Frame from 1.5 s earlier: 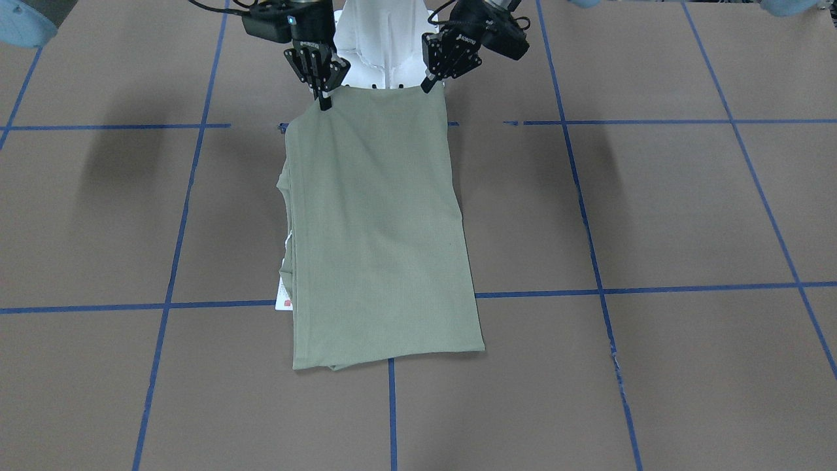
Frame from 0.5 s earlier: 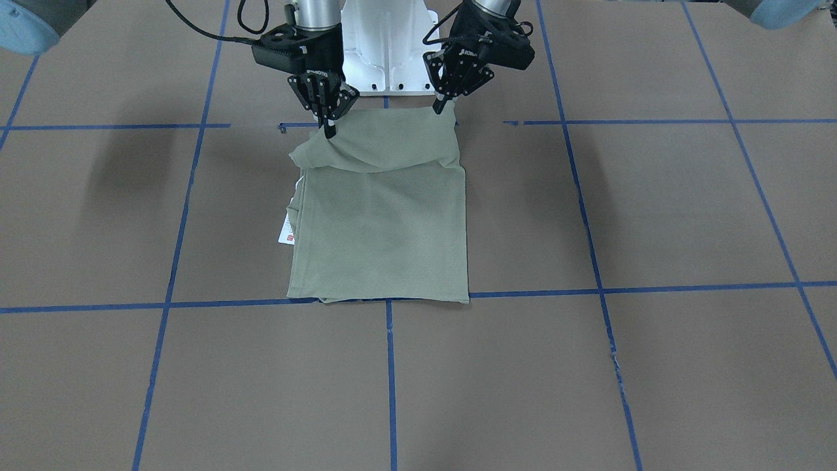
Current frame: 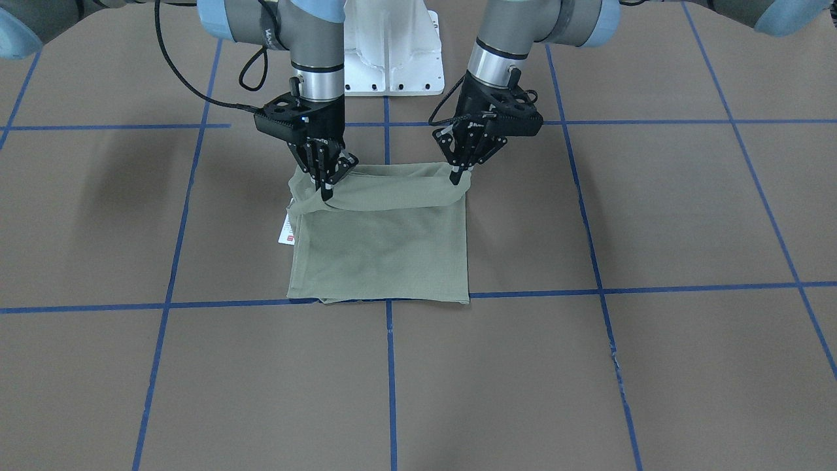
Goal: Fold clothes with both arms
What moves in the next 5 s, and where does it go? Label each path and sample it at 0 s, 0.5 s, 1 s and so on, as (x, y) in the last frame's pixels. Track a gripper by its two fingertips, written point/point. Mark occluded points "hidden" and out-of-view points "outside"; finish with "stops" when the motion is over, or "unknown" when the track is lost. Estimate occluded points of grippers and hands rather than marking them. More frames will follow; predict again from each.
robot's left gripper: (456, 181)/(455, 181) (448, 228)/(447, 228) (452, 261)/(452, 261) (453, 271)/(450, 271) (484, 276)/(451, 272) (509, 273)/(461, 265) (508, 267)/(461, 257) (508, 264)/(460, 254) (498, 257)/(452, 249) (487, 249)/(441, 244) (489, 258)/(444, 254)
robot's right gripper: (326, 198)/(323, 197) (329, 229)/(326, 228) (333, 251)/(330, 250) (334, 262)/(329, 260) (364, 260)/(323, 250) (381, 233)/(336, 227) (359, 255)/(313, 248) (288, 324)/(237, 312) (286, 337)/(232, 331) (288, 330)/(233, 326) (286, 330)/(232, 326)

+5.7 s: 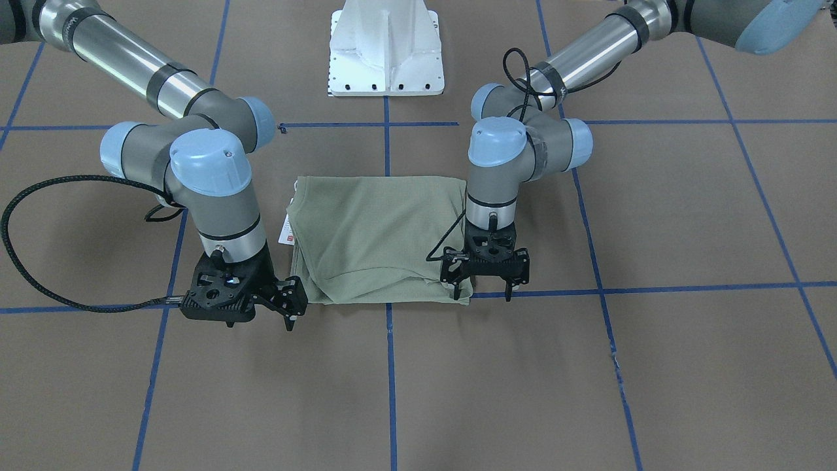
robot's left gripper: (504, 297)/(457, 295) (533, 325)/(481, 320) (639, 286)/(575, 270) outside/(805, 215) outside outside outside outside stops
robot's right gripper: (289, 328)/(235, 325) (293, 319)/(239, 317) (158, 294)/(85, 300) outside outside outside outside stops

